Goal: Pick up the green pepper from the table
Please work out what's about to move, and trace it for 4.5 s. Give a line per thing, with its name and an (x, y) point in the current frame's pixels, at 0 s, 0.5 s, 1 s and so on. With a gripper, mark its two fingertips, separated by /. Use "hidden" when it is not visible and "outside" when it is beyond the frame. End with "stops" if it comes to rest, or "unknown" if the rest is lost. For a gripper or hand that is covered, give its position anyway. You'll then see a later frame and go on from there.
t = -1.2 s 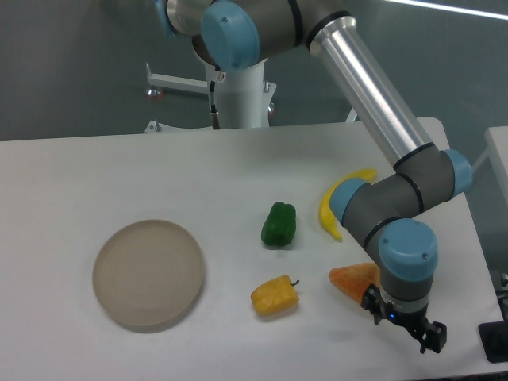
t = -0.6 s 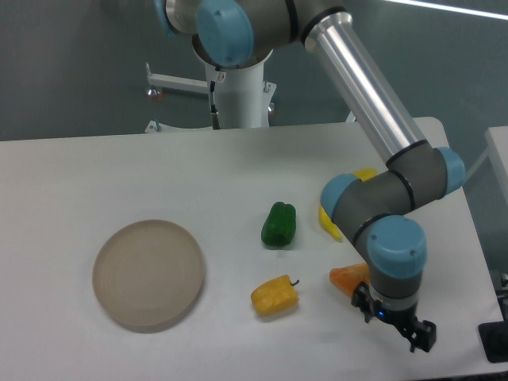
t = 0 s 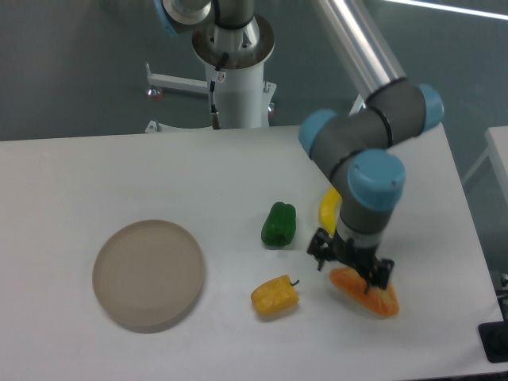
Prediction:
green pepper: (279, 225) (279, 225) (279, 225) (279, 225) (279, 225) (279, 225) (284, 226) (304, 230) (329, 228) (341, 223)
gripper: (363, 289)/(321, 267) (341, 235)/(299, 220) (315, 217)/(277, 202) (306, 218)/(268, 204) (306, 223)/(268, 208) (300, 229)/(266, 215) (290, 228)/(277, 223) (311, 236)/(297, 231) (341, 232)/(326, 226) (360, 226)/(345, 219)

